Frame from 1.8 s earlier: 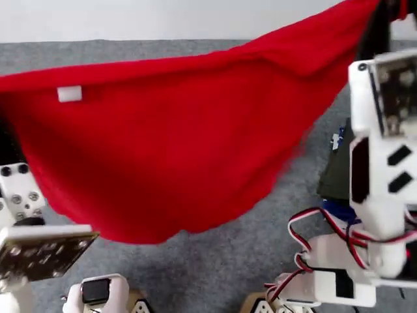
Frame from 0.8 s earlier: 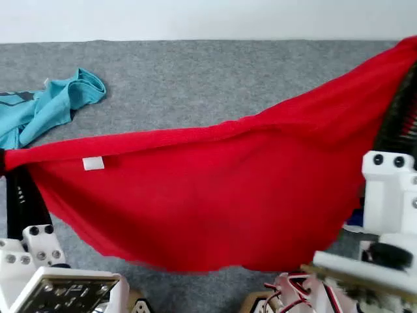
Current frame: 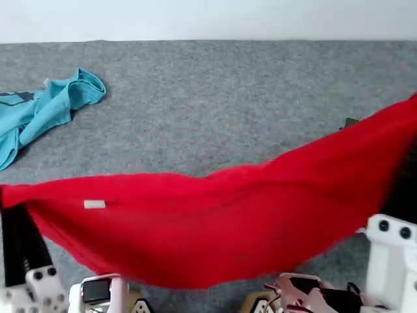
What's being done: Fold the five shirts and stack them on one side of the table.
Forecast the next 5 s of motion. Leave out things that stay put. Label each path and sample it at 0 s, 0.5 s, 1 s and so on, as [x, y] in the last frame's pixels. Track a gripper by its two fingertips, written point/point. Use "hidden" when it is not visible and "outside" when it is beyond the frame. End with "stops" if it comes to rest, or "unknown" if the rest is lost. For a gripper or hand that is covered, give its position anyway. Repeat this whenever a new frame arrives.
red shirt: [222, 209] [225, 186] [217, 171] [210, 156] [208, 142] [214, 177] [214, 183] [214, 189] [214, 193] stops
left gripper: [12, 197]/[3, 198] [65, 171]/[60, 168] [83, 138]/[78, 134] [102, 104]/[96, 100] [106, 79]/[100, 76] [109, 151]/[106, 149] [111, 174]/[108, 172] [113, 196]/[110, 196] [115, 213]/[111, 213] [113, 216]/[105, 219] [131, 214]/[116, 222]
right gripper: [416, 117]/[416, 119] [377, 76]/[388, 70] [338, 58]/[346, 54] [300, 40]/[304, 38] [287, 33]/[291, 30] [285, 90]/[289, 87] [290, 137]/[294, 135] [295, 184]/[299, 183] [298, 216]/[302, 216] [297, 222]/[302, 222] [308, 218]/[315, 218]

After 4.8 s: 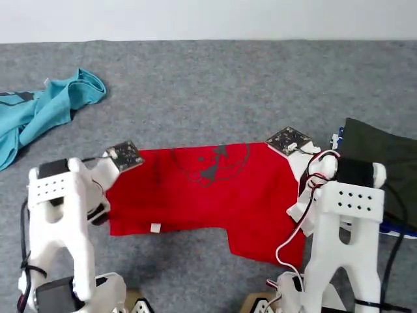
red shirt: [212, 194] [212, 194] [212, 194] [212, 194] [212, 194] [212, 194] [212, 193] [209, 189] [207, 186] stops
left gripper: [109, 215]/[95, 223] [163, 212]/[148, 220] [217, 209]/[202, 216] [264, 227]/[248, 235] [280, 250]/[268, 260] [275, 255]/[266, 265] [279, 251]/[275, 255] [277, 220]/[274, 223] [263, 196]/[259, 199] [245, 187]/[241, 189] [238, 172]/[229, 174]
right gripper: [297, 222]/[302, 222] [325, 212]/[335, 212] [353, 203]/[368, 203] [361, 206]/[378, 206] [357, 216]/[373, 216] [363, 221]/[380, 221] [369, 223]/[386, 223] stops

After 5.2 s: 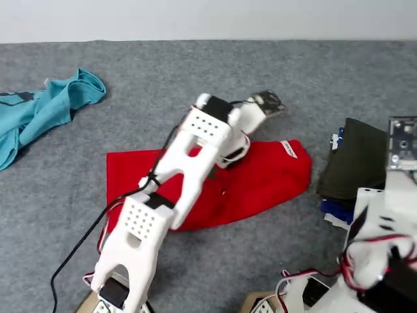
left gripper: [232, 163]/[220, 166] [246, 177]/[233, 179] [234, 191]/[225, 193] [233, 186]/[225, 188] [242, 168]/[234, 168] [213, 161]/[200, 161] [153, 162]/[130, 161] [124, 181]/[97, 181] [128, 196]/[100, 196] [133, 198]/[106, 198] [125, 194]/[120, 194]
right gripper: [366, 227]/[383, 227] [365, 228]/[382, 228] [365, 228]/[382, 228] [365, 228]/[382, 228] [365, 228]/[382, 228] [360, 229]/[377, 229] [353, 230]/[370, 229] stops

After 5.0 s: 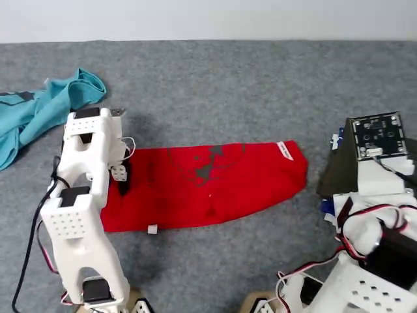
red shirt: [201, 185] [154, 182] [170, 181] [191, 179] [205, 178] [206, 178] [205, 178] stops
left gripper: [125, 194]/[120, 194] [70, 183]/[65, 184] [123, 165]/[117, 166] [186, 156]/[180, 156] [232, 160]/[227, 160] [248, 162]/[233, 160] [209, 167]/[197, 165] [205, 180]/[195, 179] [232, 194]/[221, 193] [228, 203]/[217, 202] [202, 211]/[190, 211]

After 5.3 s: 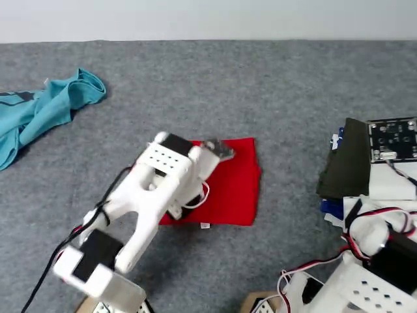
red shirt: [207, 182] [207, 182] [207, 182] [207, 182] [212, 181] [217, 180] [229, 172] [244, 158] [251, 152] stops
left gripper: [186, 217]/[173, 217] [125, 176]/[109, 176] [49, 215]/[35, 218] [29, 231]/[16, 236] stops
right gripper: [357, 231]/[374, 231] [334, 212]/[352, 210] [263, 186]/[284, 183] [240, 163]/[263, 163] [246, 163]/[263, 162] [252, 163]/[262, 161] [260, 150]/[267, 148] [270, 129]/[277, 126] [271, 126]/[284, 122] [258, 140]/[281, 142] [243, 151]/[275, 162]

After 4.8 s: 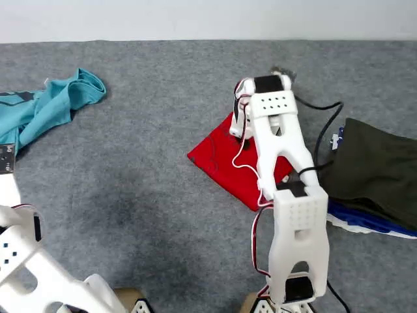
red shirt: [251, 152] [250, 149] [253, 142] [266, 132] [313, 116] [361, 139] [378, 156] [385, 167] [382, 173] [378, 179] [377, 182]
right gripper: [245, 147]/[274, 156] [245, 154]/[275, 164] [262, 146]/[273, 149] [274, 132]/[281, 133] [319, 119]/[327, 120] [369, 140]/[377, 143] [393, 154]/[401, 157] [402, 162]/[412, 165] [377, 170]/[390, 174] [343, 178]/[361, 182] [343, 166]/[361, 171]

